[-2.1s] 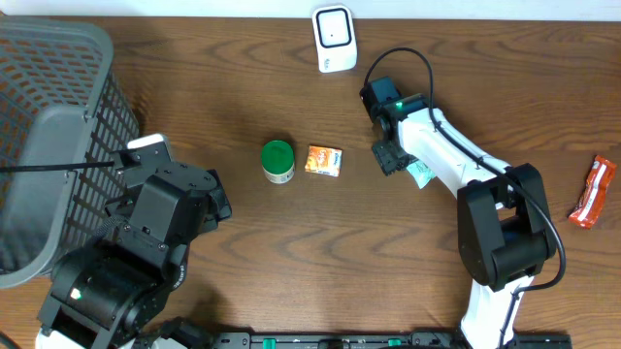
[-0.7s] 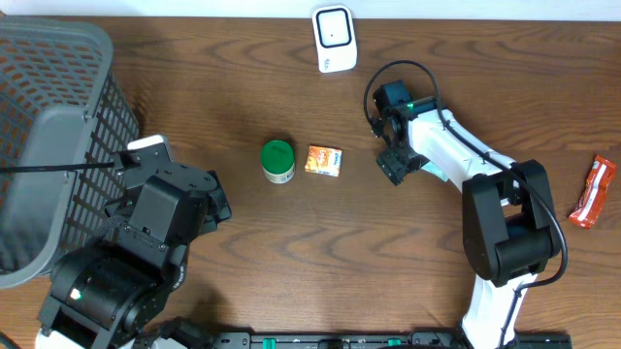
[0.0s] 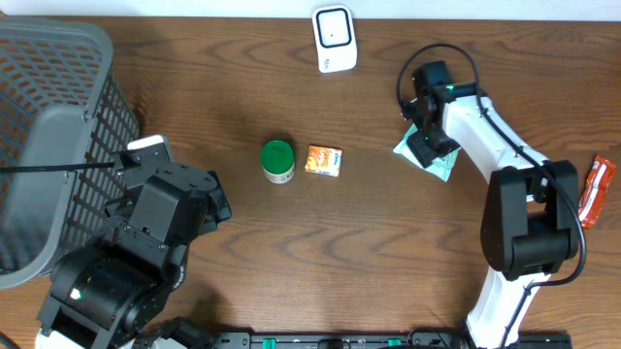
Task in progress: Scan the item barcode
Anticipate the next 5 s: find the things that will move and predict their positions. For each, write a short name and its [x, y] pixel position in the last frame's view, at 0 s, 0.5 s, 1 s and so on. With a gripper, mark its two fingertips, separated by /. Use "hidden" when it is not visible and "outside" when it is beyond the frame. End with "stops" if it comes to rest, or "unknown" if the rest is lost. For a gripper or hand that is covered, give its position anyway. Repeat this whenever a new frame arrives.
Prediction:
light teal wipes packet: [428, 153] [424, 158] [419, 163] [416, 167] [398, 175] [361, 188] [354, 164] [348, 139] [343, 118] [341, 108] [341, 112]
robot's right gripper: [425, 157]/[450, 142] [431, 151]/[431, 151] [423, 159]/[423, 159] [417, 171]/[419, 170] [392, 183]/[393, 183] [361, 195]/[361, 196] [354, 172]/[355, 173] [338, 161]/[338, 161] [334, 130]/[334, 130] [341, 117]/[341, 116] [342, 121]/[342, 121]

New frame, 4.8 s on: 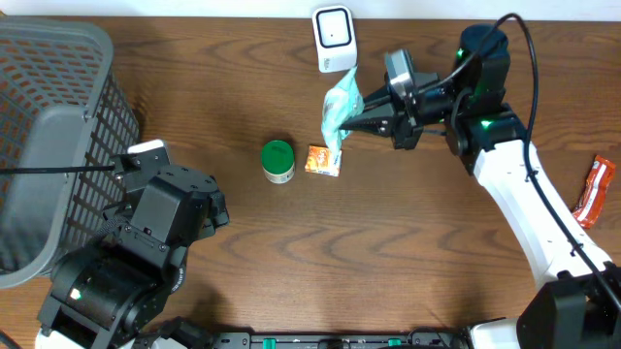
light teal wipes packet: [341, 110] [343, 114] [344, 119] [343, 120] [342, 122] [341, 119] [339, 107] [333, 149] [329, 194] [328, 210] [328, 210]
robot's right gripper: [341, 121]/[340, 121] [344, 120]/[344, 119] [343, 121]/[343, 120] [342, 118]/[342, 117] [342, 119]/[342, 118] [340, 115]/[340, 114] [340, 111]/[340, 110] [349, 140]/[350, 138] [352, 138]/[372, 132] [321, 179]/[349, 163] [310, 210]/[332, 205]

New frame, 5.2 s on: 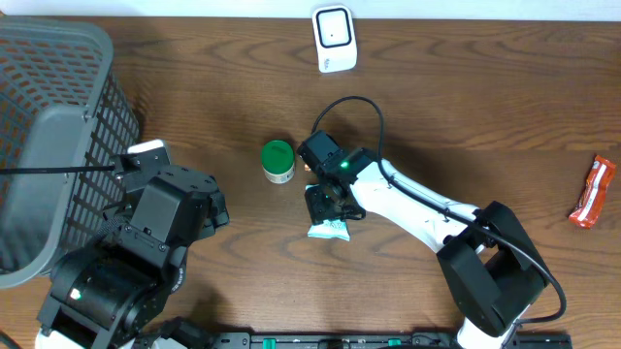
light teal wipes packet: [328, 210] [333, 215] [339, 213] [338, 166] [327, 115] [326, 113] [323, 94] [319, 47] [314, 11] [330, 22] [383, 40]
robot's right gripper: [315, 214]/[339, 208] [331, 218]/[331, 218] [348, 224]/[348, 224] [346, 150]/[346, 150] [339, 92]/[351, 92] [308, 120]/[335, 104] [323, 114]/[335, 105] [325, 82]/[325, 82] [320, 10]/[320, 10] [312, 23]/[312, 23] [324, 26]/[324, 25]

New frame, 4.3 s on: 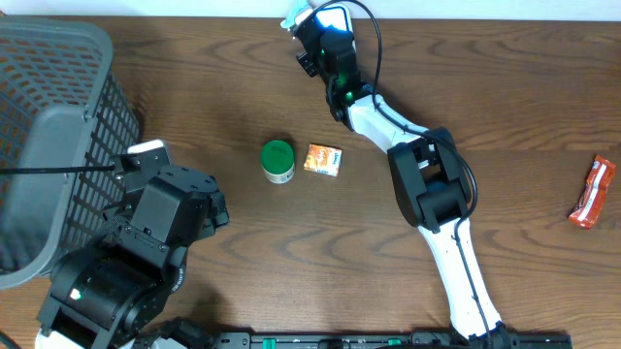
light teal wipes packet: [309, 15] [362, 33] [415, 50] [482, 90] [533, 160] [542, 175] [547, 176] hidden [548, 175] stops
robot's right gripper: [310, 25]/[310, 25] [318, 21]/[319, 21] [361, 34]/[361, 34] [503, 93]/[504, 93] [533, 164]/[533, 164] [510, 161]/[552, 182] [521, 127]/[567, 150] [429, 115]/[476, 125] [327, 114]/[372, 117] [300, 151]/[342, 153] [315, 158]/[347, 165]

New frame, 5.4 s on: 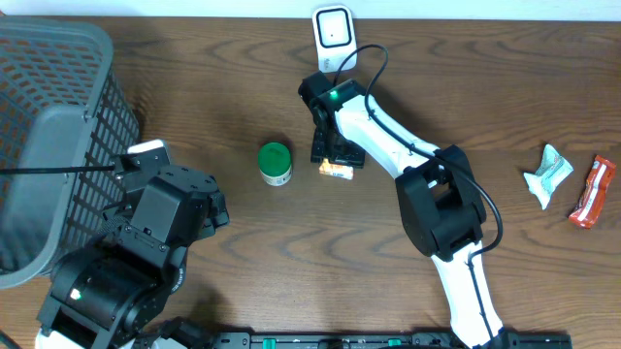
small orange packet: [337, 166] [357, 177] [365, 183] [364, 184] [363, 185] [358, 170] [350, 114] [342, 41] [333, 22] [331, 22] [344, 30]
robot's right gripper: [326, 160]/[352, 164] [343, 174]/[369, 178] [351, 181]/[378, 187] [350, 187]/[376, 192] [350, 187]/[375, 192] [342, 169]/[364, 173] [338, 104]/[358, 102] [331, 28]/[354, 23] [325, 13]/[345, 7] [326, 20]/[346, 15] [326, 24]/[347, 19]

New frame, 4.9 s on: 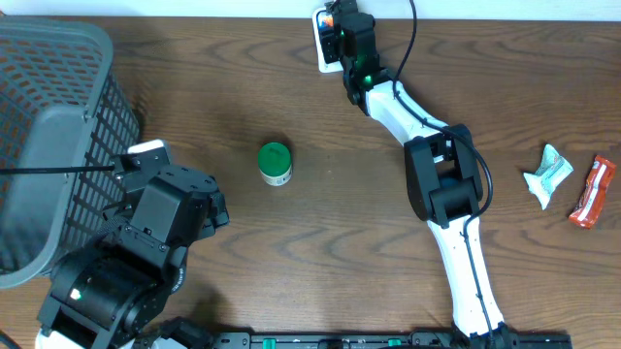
light teal wipes packet: [548, 175] hidden hidden hidden [557, 191] stops
small orange packet: [331, 23] [397, 59] [449, 88] hidden hidden [562, 166] stops
white jar with green lid: [275, 164] [275, 164] [275, 164] [275, 164] [275, 164] [275, 164] [275, 164] [275, 164] [275, 164] [286, 164] [307, 165]
robot's right gripper: [326, 23]/[347, 17] [355, 58]/[377, 52] [474, 100]/[503, 98] [547, 159]/[575, 171] [529, 60]/[576, 79] [319, 100]/[362, 96] [251, 152]/[294, 136] [254, 163]/[296, 150] [256, 168]/[296, 155] [264, 174]/[290, 165] [294, 172]/[323, 166]

